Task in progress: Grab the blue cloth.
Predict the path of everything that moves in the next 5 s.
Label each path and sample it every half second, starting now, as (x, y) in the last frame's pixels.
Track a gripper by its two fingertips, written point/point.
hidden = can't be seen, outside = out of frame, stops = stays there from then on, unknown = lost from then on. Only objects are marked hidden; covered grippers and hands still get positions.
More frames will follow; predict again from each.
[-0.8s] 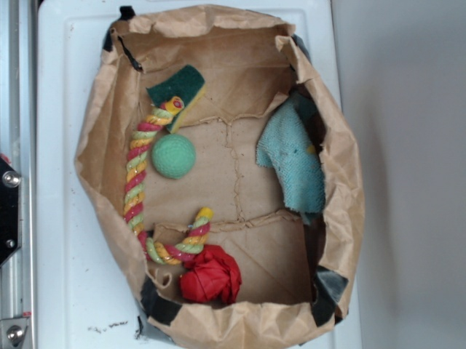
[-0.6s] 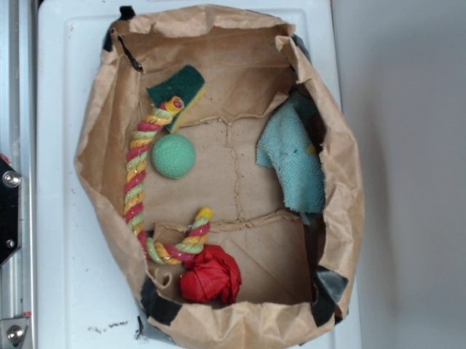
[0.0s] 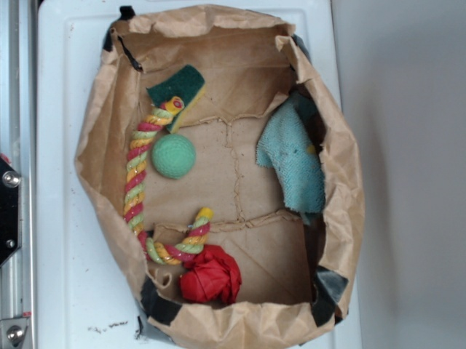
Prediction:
blue cloth: (295, 156) (295, 156) (295, 156) (295, 156) (295, 156) (295, 156) (295, 156) hidden hidden hidden (298, 167)
black robot gripper: outside outside (169, 166)/(233, 159) (186, 153)/(247, 149) (192, 148)/(252, 145) (201, 147)/(260, 144) (233, 152)/(290, 145) (251, 159)/(308, 156) (269, 166)/(326, 167) (267, 161)/(320, 172) (264, 152)/(309, 181)

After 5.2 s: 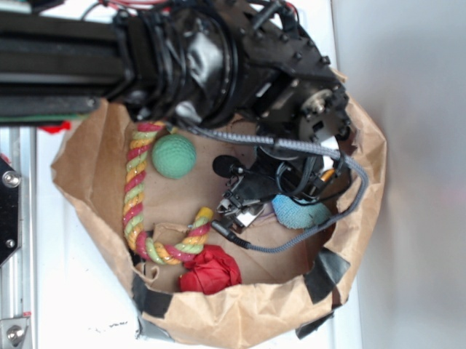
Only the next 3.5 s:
blue cloth: (298, 167) (299, 169) (300, 170) (301, 169) (300, 169) (272, 180) (242, 166) (218, 154)
black robot gripper: (262, 149)/(304, 185) (272, 149)/(312, 183) (282, 149)/(320, 182) (294, 156)/(310, 174) (299, 161)/(307, 170) (269, 166)/(281, 171) (240, 155)/(253, 155) (217, 147)/(230, 143)

